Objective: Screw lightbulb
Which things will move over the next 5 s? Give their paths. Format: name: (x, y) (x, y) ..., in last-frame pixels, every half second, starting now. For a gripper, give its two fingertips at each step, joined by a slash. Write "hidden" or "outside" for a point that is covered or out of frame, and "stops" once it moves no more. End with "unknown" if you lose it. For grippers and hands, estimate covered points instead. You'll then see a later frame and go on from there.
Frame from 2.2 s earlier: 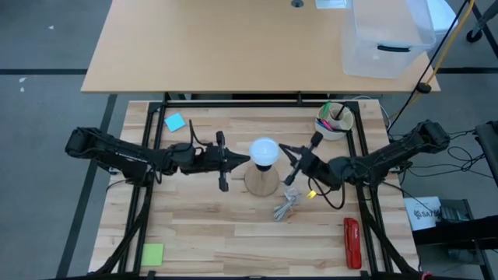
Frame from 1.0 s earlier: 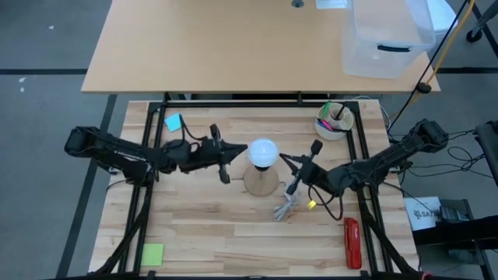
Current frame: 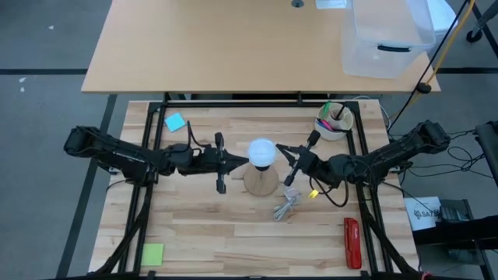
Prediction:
robot's left gripper: (249, 160)/(249, 160) (249, 150)/(249, 150) (248, 140)/(248, 140) (247, 154)/(247, 154) (249, 163)/(249, 163) (250, 157)/(250, 157) (249, 147)/(249, 147) (246, 139)/(246, 139) (246, 157)/(246, 157) (250, 161)/(250, 161) (250, 154)/(250, 154)
robot's right gripper: (276, 146)/(276, 146) (276, 152)/(276, 152) (275, 163)/(275, 163) (279, 150)/(279, 150) (277, 142)/(277, 142) (276, 145)/(276, 145) (275, 159)/(275, 159) (277, 161)/(277, 161) (280, 144)/(280, 144) (278, 143)/(278, 143) (279, 149)/(279, 149)

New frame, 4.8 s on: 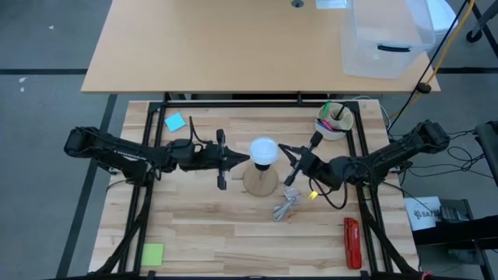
robot's left gripper: (250, 156)/(250, 156) (249, 145)/(249, 145) (248, 142)/(248, 142) (247, 159)/(247, 159) (251, 160)/(251, 160) (251, 153)/(251, 153) (249, 139)/(249, 139) (243, 152)/(243, 152) (247, 165)/(247, 165) (249, 160)/(249, 160) (248, 148)/(248, 148)
robot's right gripper: (278, 146)/(278, 146) (277, 158)/(277, 158) (280, 158)/(280, 158) (279, 144)/(279, 144) (275, 144)/(275, 144) (276, 152)/(276, 152) (274, 168)/(274, 168) (277, 150)/(277, 150) (274, 145)/(274, 145) (274, 148)/(274, 148) (274, 162)/(274, 162)

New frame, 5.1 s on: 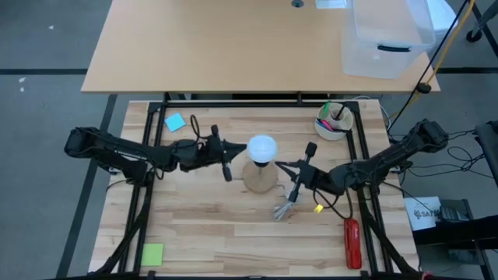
bundled power cord with tag: (286, 205) (286, 205) (286, 205) (286, 205) (283, 207) (275, 215) stops
robot's left gripper: (248, 145)/(248, 145) (243, 146)/(243, 146) (244, 160)/(244, 160) (246, 152)/(246, 152) (245, 142)/(245, 142) (243, 141)/(243, 141) (247, 159)/(247, 159) (248, 157)/(248, 157) (248, 150)/(248, 150) (247, 145)/(247, 145) (246, 157)/(246, 157)
robot's right gripper: (275, 163)/(275, 163) (275, 159)/(275, 159) (275, 139)/(275, 139) (274, 143)/(274, 143) (274, 148)/(274, 148) (273, 154)/(273, 154) (275, 140)/(275, 140) (273, 144)/(273, 144) (272, 155)/(272, 155) (271, 171)/(271, 171) (272, 177)/(272, 177)

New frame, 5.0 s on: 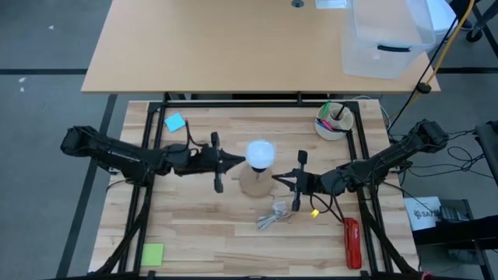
robot's left gripper: (246, 157)/(246, 157) (240, 178)/(240, 178) (242, 170)/(242, 170) (240, 161)/(240, 161) (241, 161)/(241, 161) (241, 160)/(241, 160) (242, 164)/(242, 164) (247, 175)/(247, 176) (255, 171)/(257, 177) (264, 170)/(266, 175) (264, 174)/(264, 175)
robot's right gripper: (272, 177)/(272, 177) (272, 176)/(272, 176) (263, 172)/(264, 168) (261, 172)/(266, 161) (255, 167)/(261, 155) (250, 165)/(256, 152) (249, 167)/(252, 157) stops

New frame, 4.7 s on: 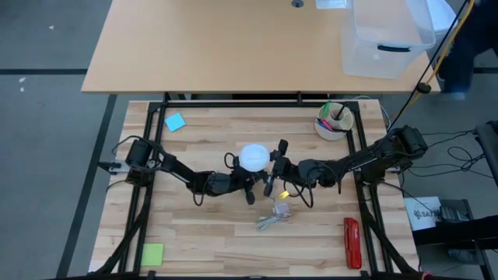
white lightbulb: (254, 158) (253, 162) (260, 167) (262, 171) (263, 175) (265, 177) (264, 177) (263, 177) (262, 175) (260, 170) (260, 165)
round wooden lamp base with socket: (255, 181) (255, 183) (259, 187) (261, 190) (261, 194) (262, 196) (262, 196) (262, 196) (261, 195) (260, 192) (260, 189)
bundled power cord with tag: (273, 217) (273, 218) (273, 223) (273, 224) (272, 229) stops
robot's left gripper: (264, 172)/(264, 174) (264, 176)/(265, 177) (266, 183)/(266, 184) (266, 186)/(266, 188) (267, 191)/(266, 193) (266, 194)/(266, 195) (267, 192)/(267, 193) (267, 191)/(267, 192) (267, 190)/(267, 191) (268, 184)/(268, 186) (267, 179)/(268, 180)
robot's right gripper: (249, 166)/(252, 156) (248, 169)/(251, 159) (253, 178)/(255, 167) (257, 181)/(256, 170) (260, 187)/(256, 177) (263, 188)/(258, 178) (262, 190)/(255, 174) (266, 188)/(261, 172) (276, 180)/(274, 163) (281, 181)/(283, 164) (279, 183)/(284, 168)

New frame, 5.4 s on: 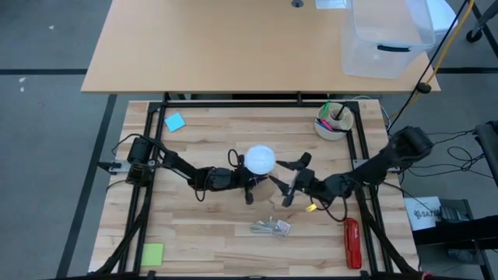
white lightbulb: (259, 159) (259, 156) (258, 156) (257, 159) (256, 164) (252, 169) (254, 171) (263, 172) stops
round wooden lamp base with socket: (259, 185) (259, 183) (259, 183) (258, 183) (257, 186) (255, 189) (256, 192) (259, 194) stops
robot's left gripper: (266, 173)/(267, 175) (266, 170)/(266, 172) (266, 170)/(266, 172) (266, 172)/(267, 174) (268, 178)/(268, 180) (268, 187)/(267, 189) (267, 192)/(267, 193) stops
robot's right gripper: (269, 175)/(275, 162) (254, 169)/(263, 156) (251, 166)/(258, 156) (251, 167)/(256, 159) (252, 172)/(255, 163) (248, 178)/(249, 168) (254, 181)/(252, 172) (260, 182)/(256, 173) (257, 183)/(252, 171) (258, 186)/(251, 170) (264, 187)/(257, 170)

